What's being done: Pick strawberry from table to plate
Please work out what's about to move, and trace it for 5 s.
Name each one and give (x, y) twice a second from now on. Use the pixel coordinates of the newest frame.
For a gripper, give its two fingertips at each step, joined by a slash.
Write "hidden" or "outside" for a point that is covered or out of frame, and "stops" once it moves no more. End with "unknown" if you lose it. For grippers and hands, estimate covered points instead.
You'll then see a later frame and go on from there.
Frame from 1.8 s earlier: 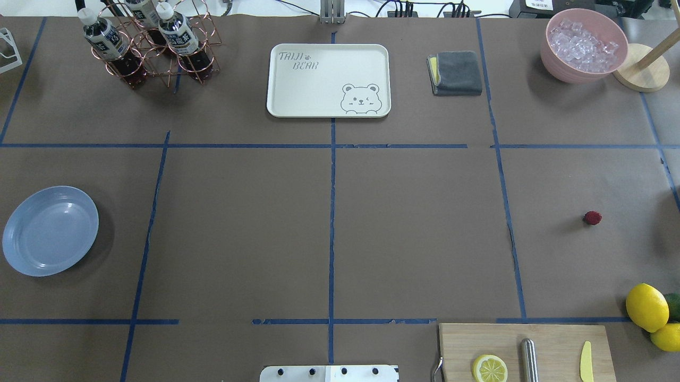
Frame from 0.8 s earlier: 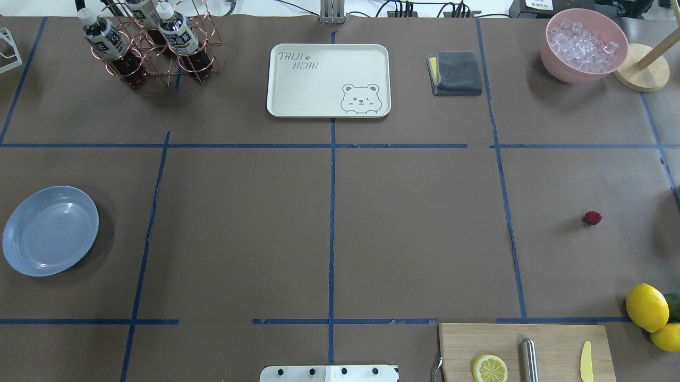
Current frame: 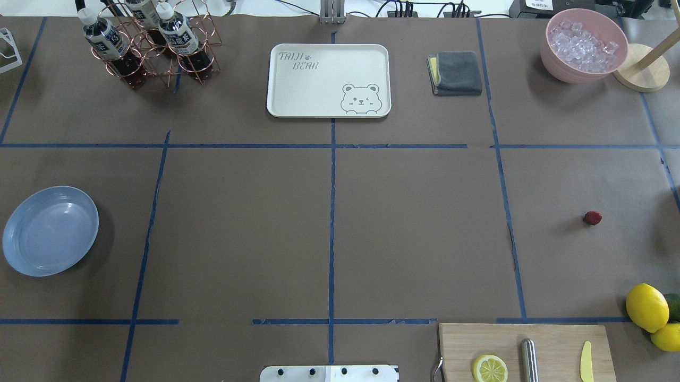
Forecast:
blue plate: (51, 231) (51, 231) (51, 231) (51, 231) (51, 231) (69, 229) (103, 213) (162, 209) (231, 217) (300, 225) (329, 230)
robot's left gripper: outside outside/(16, 221) (4, 207)/(28, 215) (6, 209)/(29, 216) (14, 213)/(30, 219) (27, 214)/(31, 216) (60, 208)/(62, 208) (133, 203)/(135, 203) (248, 229)/(250, 228) (279, 230)/(281, 230) (286, 234)/(288, 234)

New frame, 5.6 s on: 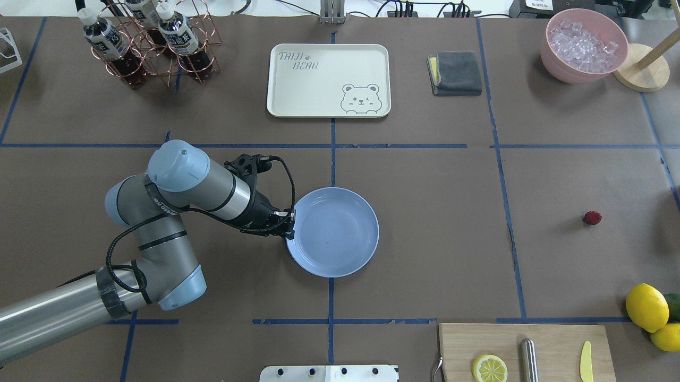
red strawberry: (592, 218) (592, 218) (592, 218) (592, 218) (592, 218) (592, 218) (592, 218) (591, 219) (542, 208) (422, 213) (368, 221)
robot's left gripper: (289, 235)/(291, 235) (284, 235)/(300, 232) (281, 231)/(309, 228) (272, 222)/(302, 218) (247, 224)/(281, 218) (246, 226)/(280, 217) (247, 225)/(281, 216) (249, 226)/(283, 216) (239, 222)/(273, 211) (205, 207)/(237, 194) (193, 205)/(226, 191)
robot's right gripper: outside outside outside (618, 215)/(654, 212) (573, 218)/(608, 215) (568, 220)/(601, 216) (565, 217)/(591, 214) (572, 219)/(585, 217) (517, 205)/(529, 206) (400, 209)/(414, 213) (331, 220)/(345, 225)

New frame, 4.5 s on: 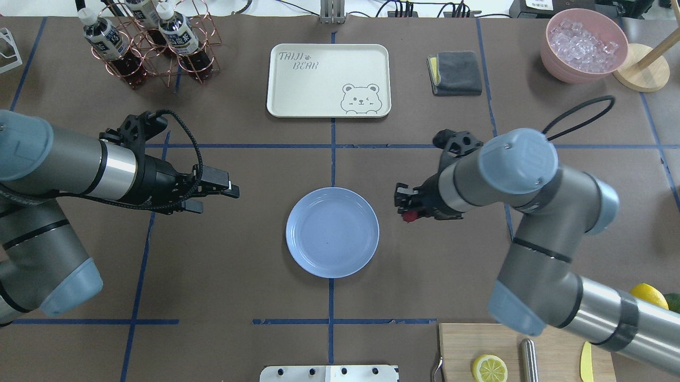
red strawberry: (409, 214) (363, 221) hidden hidden hidden hidden hidden hidden (338, 237) stops
robot's left gripper: (203, 207)/(236, 194) (193, 205)/(226, 191) (193, 206)/(225, 192) (192, 207)/(225, 193) (193, 207)/(225, 193) (192, 206)/(225, 193) (193, 206)/(225, 192) (186, 207)/(219, 194) (127, 201)/(160, 198) (9, 178)/(42, 191) outside
robot's right gripper: (392, 211)/(405, 216) (329, 220)/(342, 225) (324, 225)/(337, 230) (326, 230)/(339, 235) (325, 231)/(338, 235) (324, 231)/(338, 236) (310, 225)/(347, 237) (328, 213)/(368, 226) (441, 205)/(486, 210) (576, 182)/(619, 177) outside

